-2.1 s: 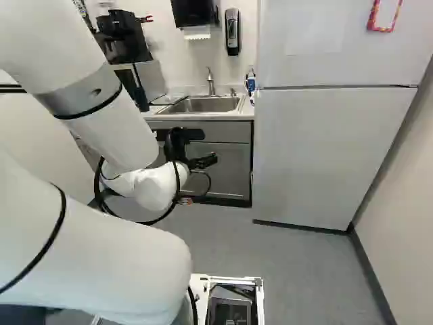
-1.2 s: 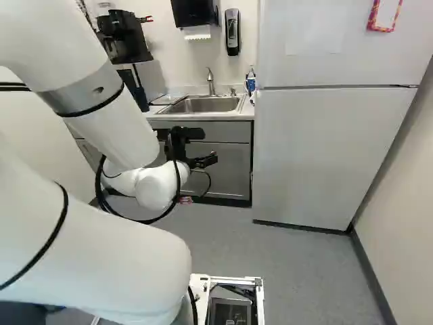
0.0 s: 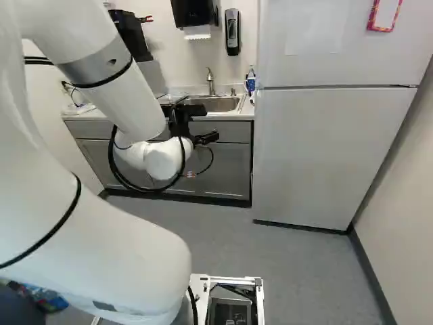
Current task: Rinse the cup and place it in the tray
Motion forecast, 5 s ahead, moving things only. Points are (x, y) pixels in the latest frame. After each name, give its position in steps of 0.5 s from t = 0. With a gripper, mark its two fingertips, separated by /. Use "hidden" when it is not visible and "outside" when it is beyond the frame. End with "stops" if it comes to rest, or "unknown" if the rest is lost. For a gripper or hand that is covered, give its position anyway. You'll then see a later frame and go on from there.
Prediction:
black robot gripper: (215, 131)/(177, 131) (215, 121)/(177, 121) (212, 113)/(175, 113) (210, 107)/(173, 107) (209, 102)/(172, 102) (208, 96)/(170, 96) (208, 91)/(170, 91) (207, 85)/(170, 85) (207, 79)/(170, 79) (206, 72)/(170, 72) (205, 64)/(169, 64)

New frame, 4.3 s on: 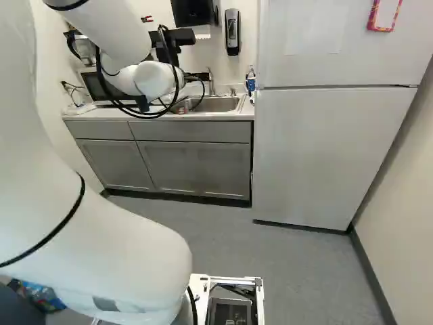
black robot gripper: (206, 74)/(170, 74) (206, 67)/(169, 67) (205, 60)/(168, 60) (204, 52)/(168, 52) (204, 46)/(167, 46) (204, 42)/(167, 42) stops

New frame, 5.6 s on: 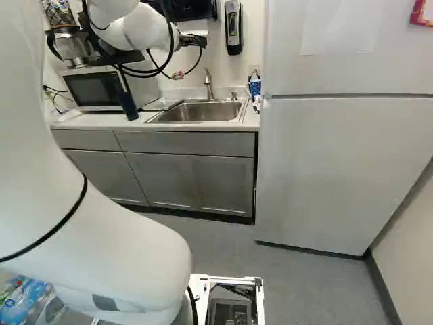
metal faucet handle: (207, 74) (220, 74) (232, 74) (234, 74) (231, 75) stops
black robot gripper: (204, 41)/(167, 41) (204, 41)/(167, 41) (204, 41)/(167, 41) (204, 41)/(167, 41) (204, 41)/(167, 41) (204, 41)/(167, 41) (204, 41)/(167, 41) (205, 41)/(168, 41) (208, 43)/(173, 43) (217, 47)/(182, 47) (222, 54)/(189, 53)

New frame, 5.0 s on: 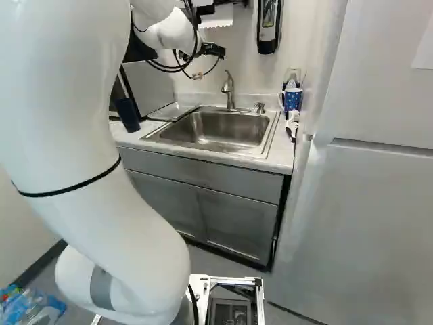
black robot gripper: (222, 54)/(189, 53) (223, 62)/(191, 61) (224, 69)/(193, 69) (225, 74)/(196, 74) (226, 75)/(198, 76) (227, 73)/(200, 74) (227, 69)/(200, 71) (227, 67)/(200, 68) (228, 64)/(200, 66) (231, 64)/(202, 65) (235, 67)/(204, 68)

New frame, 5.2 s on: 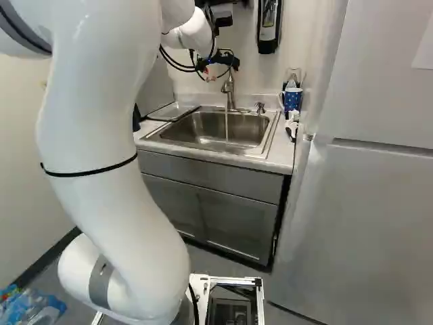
black robot gripper: (236, 69)/(205, 69) (237, 80)/(205, 80) (239, 91)/(206, 91) (237, 101)/(204, 100) (234, 107)/(201, 106) (226, 107)/(193, 107) (215, 107)/(181, 108) (203, 106)/(170, 109) (191, 107)/(157, 110) (180, 107)/(145, 110) (169, 106)/(134, 111)

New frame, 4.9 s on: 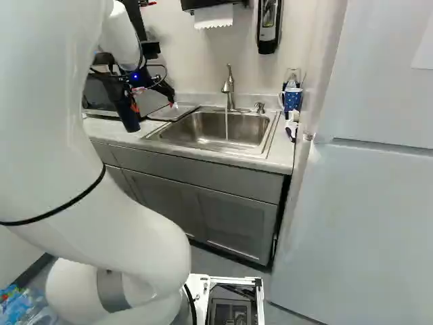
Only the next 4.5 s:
black robot gripper: (171, 106)/(137, 111) (160, 106)/(124, 112) (152, 110)/(116, 116) (148, 112)/(113, 118) (146, 111)/(111, 117) (144, 108)/(111, 114) (144, 105)/(112, 110) (143, 102)/(112, 106) (143, 100)/(112, 103) (142, 97)/(111, 101)

